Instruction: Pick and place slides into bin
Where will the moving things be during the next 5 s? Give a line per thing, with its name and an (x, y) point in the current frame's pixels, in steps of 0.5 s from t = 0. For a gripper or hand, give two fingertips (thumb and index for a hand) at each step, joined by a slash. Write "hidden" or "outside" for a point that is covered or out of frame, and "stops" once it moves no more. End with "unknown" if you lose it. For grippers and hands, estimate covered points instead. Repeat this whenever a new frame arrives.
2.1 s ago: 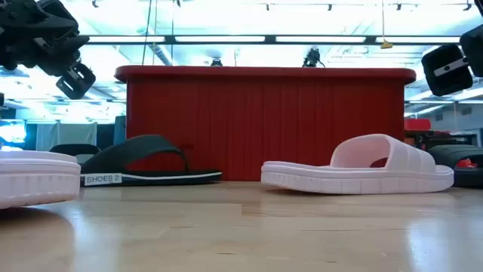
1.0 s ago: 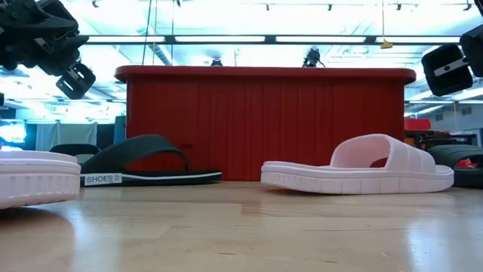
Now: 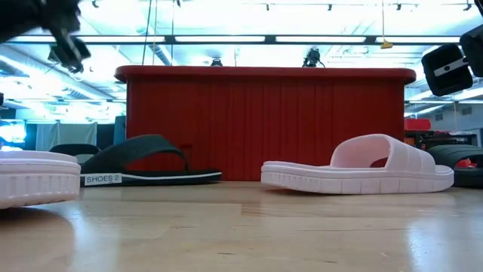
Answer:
black flip-flop with white label: (147, 165) (147, 165) (147, 165) (147, 165) (147, 165) (147, 165) (148, 165) (149, 166) (154, 151) (176, 77) (198, 2)
robot's left gripper: outside outside outside outside (120, 14)/(121, 10) (116, 109)/(123, 108) (104, 147)/(119, 153) (116, 173)/(129, 177) (139, 160)/(139, 160) outside outside

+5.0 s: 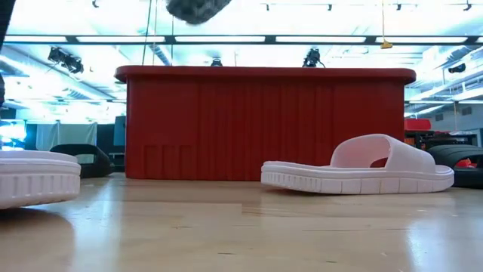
robot's left gripper: outside (215, 89)/(216, 89) (197, 127)/(198, 127) (200, 151)/(204, 151) (201, 144)/(210, 143) (217, 110)/(225, 108) (257, 32)/(264, 24) (273, 6)/outside outside outside outside

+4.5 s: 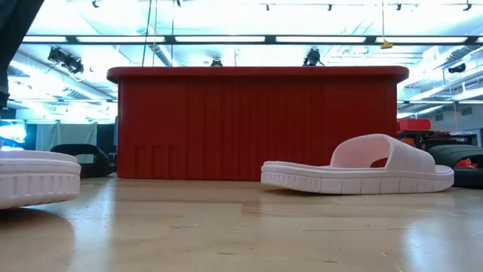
black sandal: hidden hidden hidden hidden hidden (317, 19) (281, 26) hidden hidden hidden hidden
human hand: outside outside outside outside outside (395, 11)/(346, 71) (366, 23)/(331, 59) outside outside outside outside
robot's right gripper: outside outside outside (251, 77)/(251, 77) (245, 129)/(245, 129) (232, 144)/(235, 143) (229, 140)/(236, 139) (227, 112)/(234, 112) (238, 67)/(241, 73) outside outside

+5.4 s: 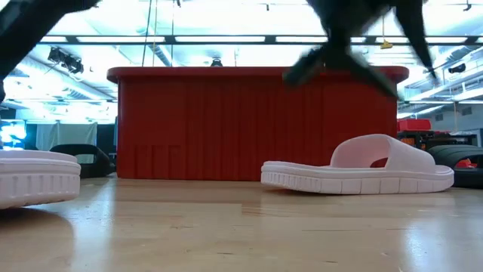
pink slide sandal: (359, 168) (359, 169) (359, 169) (370, 170) (379, 170) (386, 170) (392, 170) (396, 171) (401, 171) stops
robot's left gripper: (400, 101)/(431, 82) (395, 141)/(422, 129) (373, 148)/(397, 139) (387, 141)/(415, 129) (396, 152)/(414, 143) (420, 154)/(442, 143) (416, 143)/(435, 135) (423, 136)/(442, 129) (423, 131)/(440, 123) (434, 126)/(436, 125) (422, 101)/(424, 108)

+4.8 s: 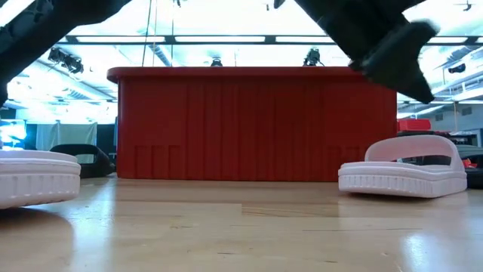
pink slide sandal: (404, 170) (404, 170) (404, 170) (381, 158) (347, 67) (312, 3) (291, 6) hidden hidden hidden hidden
robot's left gripper: (428, 96)/(431, 98) (409, 103)/(413, 116) (411, 127)/(416, 145) (390, 141)/(394, 149) (369, 80)/(369, 80) outside (266, 46)/(266, 46) (261, 117)/(261, 117) (255, 138)/(257, 139) (250, 139)/(257, 143) (258, 134)/(269, 141)

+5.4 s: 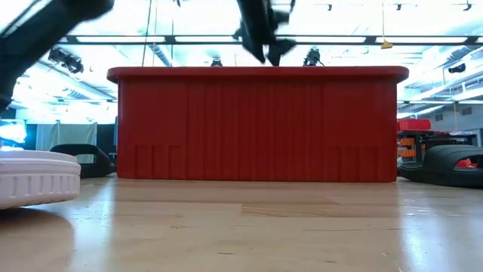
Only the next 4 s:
pink slide sandal: (30, 179) (30, 179) (30, 179) (30, 179) (27, 179) (29, 167) (36, 148) hidden (301, 59)
robot's left gripper: (265, 67)/(278, 72) outside outside outside outside outside outside outside outside
robot's right gripper: outside outside outside (8, 90)/(1, 72) (45, 188)/(37, 155) (24, 194)/(19, 176) (26, 128)/(26, 128) outside outside

